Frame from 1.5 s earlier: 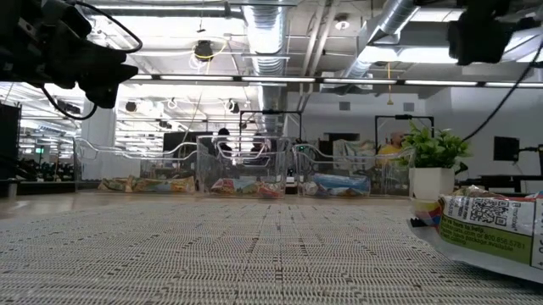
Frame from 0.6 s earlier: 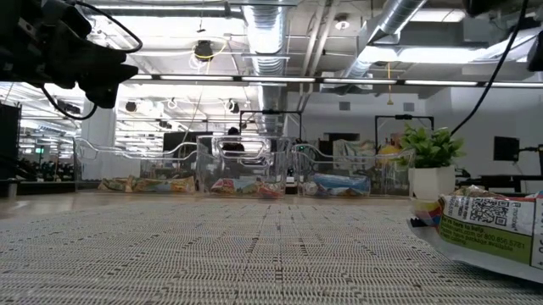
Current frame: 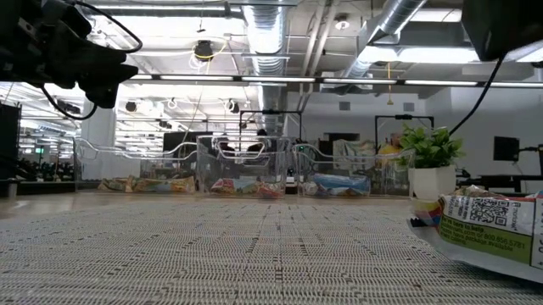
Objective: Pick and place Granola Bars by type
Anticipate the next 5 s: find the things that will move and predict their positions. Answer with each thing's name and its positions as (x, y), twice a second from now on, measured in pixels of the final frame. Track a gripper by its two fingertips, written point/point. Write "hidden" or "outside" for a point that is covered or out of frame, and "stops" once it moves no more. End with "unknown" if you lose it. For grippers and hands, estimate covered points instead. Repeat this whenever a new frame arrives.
yellow granola bar: hidden hidden hidden hidden hidden hidden (264, 36) (245, 24) (238, 18) (234, 14) (234, 11)
robot's left gripper: (137, 72)/(126, 62) (137, 72)/(126, 62) (137, 72)/(126, 62) (137, 72)/(126, 62) (137, 72)/(126, 62) (137, 72)/(126, 62) (137, 72)/(126, 62) (137, 72)/(126, 62) (145, 57)/(139, 40) (149, 52)/(146, 34) (203, 31)/(205, 15)
robot's right gripper: outside outside outside outside outside (277, 10)/(279, 14) (248, 40)/(249, 43) (234, 23)/(236, 26) (230, 4)/(231, 8) outside/(227, 3) outside/(226, 1)

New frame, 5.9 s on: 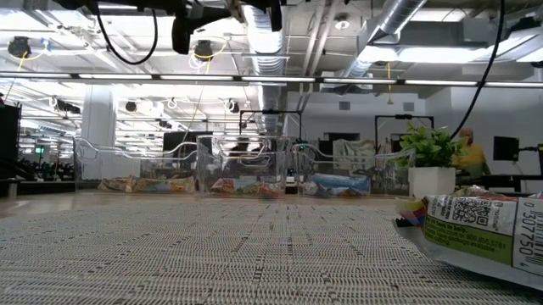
yellow granola bar: (235, 7) (234, 7) (225, 24) (202, 79) (177, 142) (161, 180) stops
robot's left gripper: (235, 13)/outside (236, 5)/outside (231, 26)/(232, 23) (188, 80)/(190, 79) (158, 117)/(161, 117) (154, 122)/(167, 120) (173, 88)/(181, 79) (155, 85)/(155, 71) (152, 88)/(150, 77) (152, 93)/(150, 80) (152, 93)/(150, 80)
robot's right gripper: outside outside outside/(229, 8) (235, 26)/(244, 43) (235, 28)/(244, 45) (235, 26)/(243, 46) (242, 31)/(249, 51) (265, 40)/(275, 59) (310, 68)/(318, 84) (369, 108)/(378, 116) (401, 145)/(408, 143)

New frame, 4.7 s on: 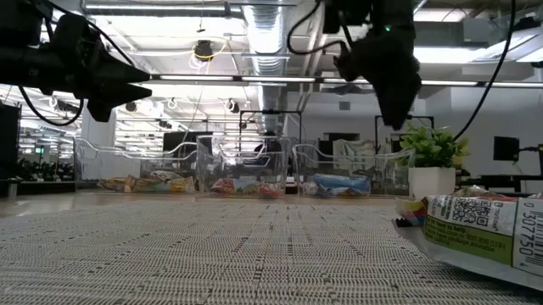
yellow granola bar: (471, 194) (471, 194) (471, 194) (471, 194) (467, 193) (377, 134) (283, 53) (234, 38) (210, 48) (196, 67) (195, 64)
robot's right gripper: (389, 126)/(396, 130) (416, 158)/(429, 152) (441, 175)/(474, 169) (459, 204)/(497, 199) (459, 209)/(465, 209) (345, 144)/(348, 146) (257, 32)/(257, 33) (231, 45)/(232, 46) (205, 46)/(205, 47) (189, 68)/(190, 69) (191, 68)/(191, 69)

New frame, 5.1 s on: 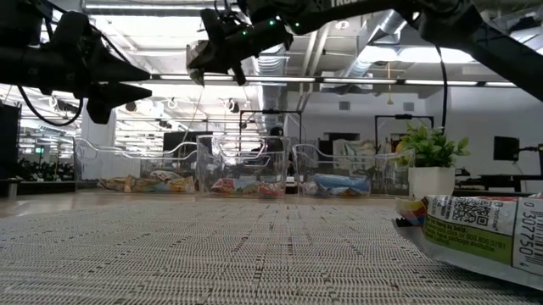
yellow granola bar: (196, 62) (188, 62) (176, 57) (179, 56) (179, 58) (180, 60) (180, 61) (176, 66) (162, 90) (160, 123) (158, 156)
robot's left gripper: (152, 94)/(150, 80) (153, 81)/(153, 60) (158, 73)/(162, 55) (171, 66)/(176, 49) (172, 61)/(176, 44) (170, 69)/(176, 54) (179, 64)/(183, 51) (179, 60)/(179, 58) (159, 82)/(159, 82) (152, 102)/(157, 98) (147, 103)/(161, 95)
robot's right gripper: (190, 66)/(191, 67) (183, 62)/(184, 62) (171, 56)/(171, 57) (175, 58)/(176, 59) (184, 69)/(184, 69) (177, 61)/(177, 62) (172, 55)/(172, 56) (172, 57)/(173, 58) (183, 67)/(194, 79) (192, 76)/(205, 89) (206, 79)/(218, 93)

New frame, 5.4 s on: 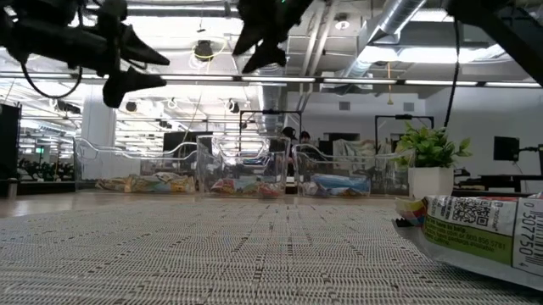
red granola bar with green and white label: (481, 236) (481, 236) (481, 236) (481, 236) (481, 236) (481, 236) (481, 236) (480, 237) (479, 237) (469, 237) (355, 72)
robot's left gripper: (168, 81)/(171, 64) (159, 85)/(158, 65) (154, 74)/(144, 51) (136, 77)/(119, 55) (139, 80)/(125, 59) stops
robot's right gripper: (236, 57)/(244, 72) (279, 32)/(283, 51) (308, 30)/(319, 46) (321, 42)/(336, 52) (322, 77)/(337, 87) (315, 57)/(329, 75) (358, 74)/(370, 98) outside outside outside (416, 111)/(418, 119)

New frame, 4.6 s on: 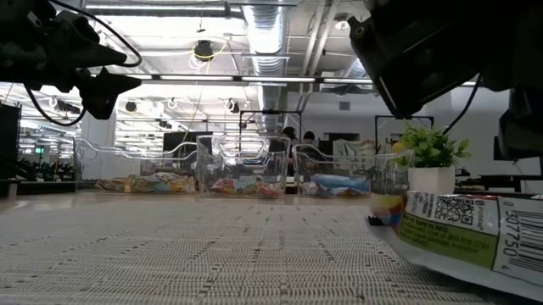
red granola bar with green and white label: (467, 237) (327, 30) (213, 55) (259, 105) (246, 179) stops
blue and red granola bar: hidden (538, 205) (538, 205) (538, 205) (538, 205) (538, 205) (538, 205) (538, 205) (537, 203) (532, 200) (520, 197)
robot's right gripper: outside (317, 46)/(321, 55) (212, 53)/(214, 56) (255, 106)/(257, 107) (254, 109)/(261, 115) (252, 99)/(262, 114) (426, 112)/(427, 121) (495, 145)/(519, 130) outside (527, 217)/outside (533, 215)/(539, 215)

